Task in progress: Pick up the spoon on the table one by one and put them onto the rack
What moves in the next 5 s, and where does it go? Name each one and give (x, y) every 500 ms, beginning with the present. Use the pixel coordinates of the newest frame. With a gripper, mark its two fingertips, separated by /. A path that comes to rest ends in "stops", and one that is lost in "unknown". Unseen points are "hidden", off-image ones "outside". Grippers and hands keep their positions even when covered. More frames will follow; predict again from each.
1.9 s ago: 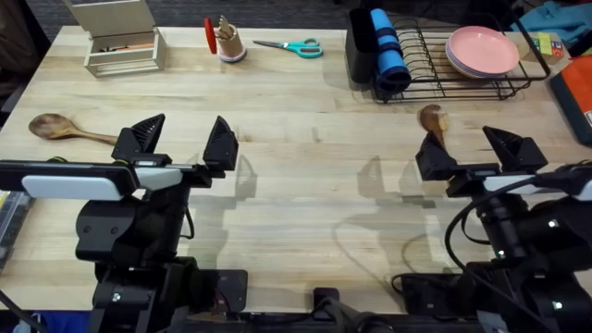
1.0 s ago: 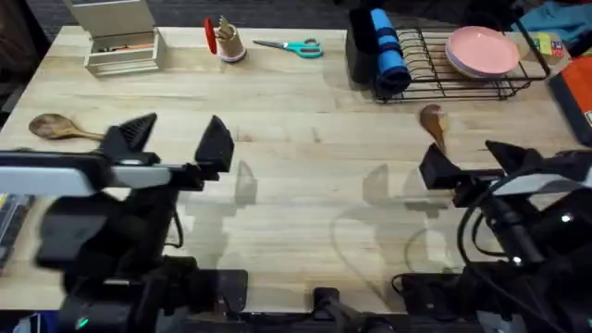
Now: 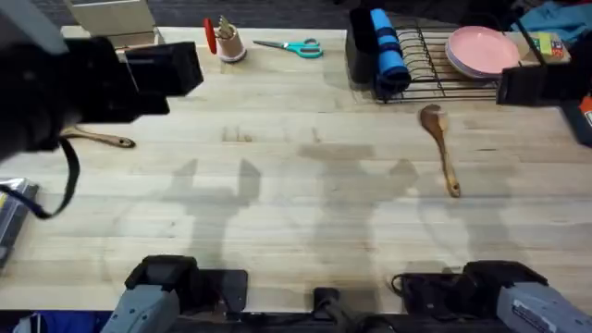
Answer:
dark wooden spoon: (439, 146) (439, 146) (439, 146) (439, 146) (439, 146) (439, 146) (439, 146) (440, 146) (444, 147) (453, 147) (479, 119)
robot's right gripper: (508, 82)/(585, 80) (501, 77)/(575, 75) (470, 88)/(533, 86) (453, 99)/(509, 96) (450, 121)/(502, 123) (435, 143)/(480, 146) (424, 149)/(465, 153) (428, 149)/(455, 152) (446, 149)/(447, 149) (453, 151)/(453, 151) (481, 130)/(481, 131)

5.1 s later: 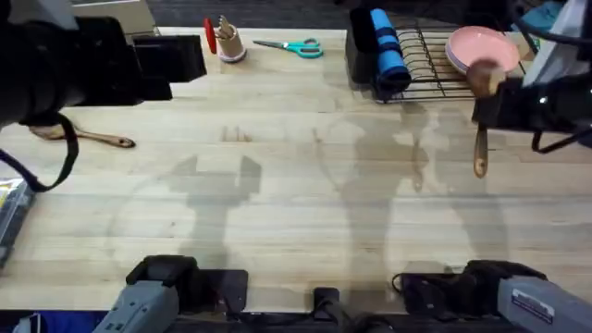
dark wooden spoon: (484, 114) (460, 20) (422, 4) hidden hidden hidden hidden hidden hidden (352, 7) (353, 10)
robot's right gripper: (484, 116)/(485, 116) outside outside outside outside outside outside (374, 2)/(376, 2) (361, 3)/(382, 2) (367, 4)/outside (387, 22)/(437, 15)

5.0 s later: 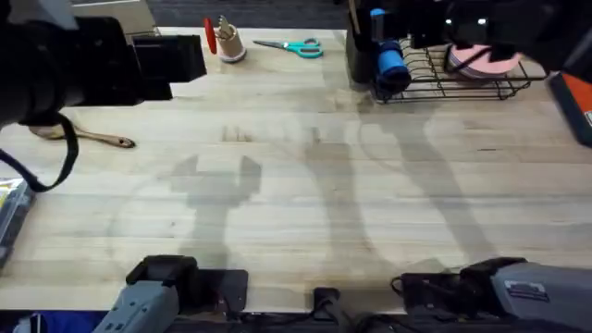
robot's left gripper: (111, 56)/(183, 54) (113, 64)/(184, 61) (101, 64)/(174, 60) (61, 103)/(129, 77) (17, 142)/(74, 102) (2, 134)/(44, 92) (43, 145)/(76, 110) (52, 143)/(82, 110) (71, 154)/(99, 124) (80, 147)/(94, 132) (87, 139)/(87, 139)
robot's right gripper: (387, 22)/(437, 15) (421, 56)/(480, 47) (427, 67)/(487, 57) (427, 62)/(488, 53) stops

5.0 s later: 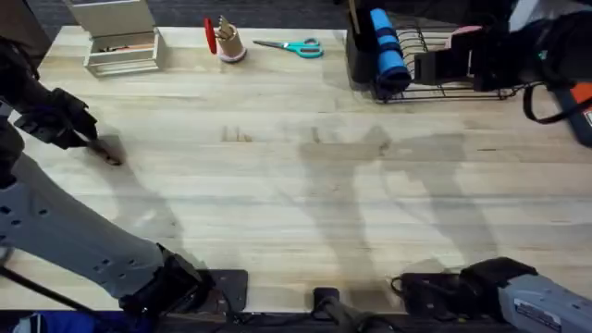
light wooden spoon: (80, 134) (84, 142) (71, 112) (99, 73) (173, 36) (266, 20) (329, 14) (355, 10) (370, 11) (372, 15) (373, 15)
robot's left gripper: (87, 139)/(87, 139) (91, 147)/(91, 147) (84, 121)/(84, 121) (87, 77)/(87, 77) (181, 34)/(181, 34) (271, 4)/(271, 4) outside outside outside (378, 11)/(378, 11) (375, 26)/(375, 26)

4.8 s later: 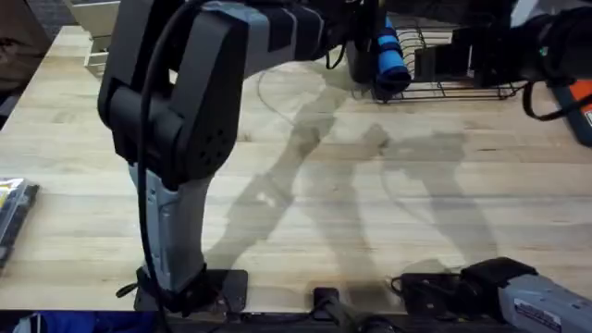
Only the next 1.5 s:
robot's left gripper: (376, 20)/(377, 20) (373, 29)/(375, 29) (357, 28)/(389, 28) (316, 25)/(358, 24)

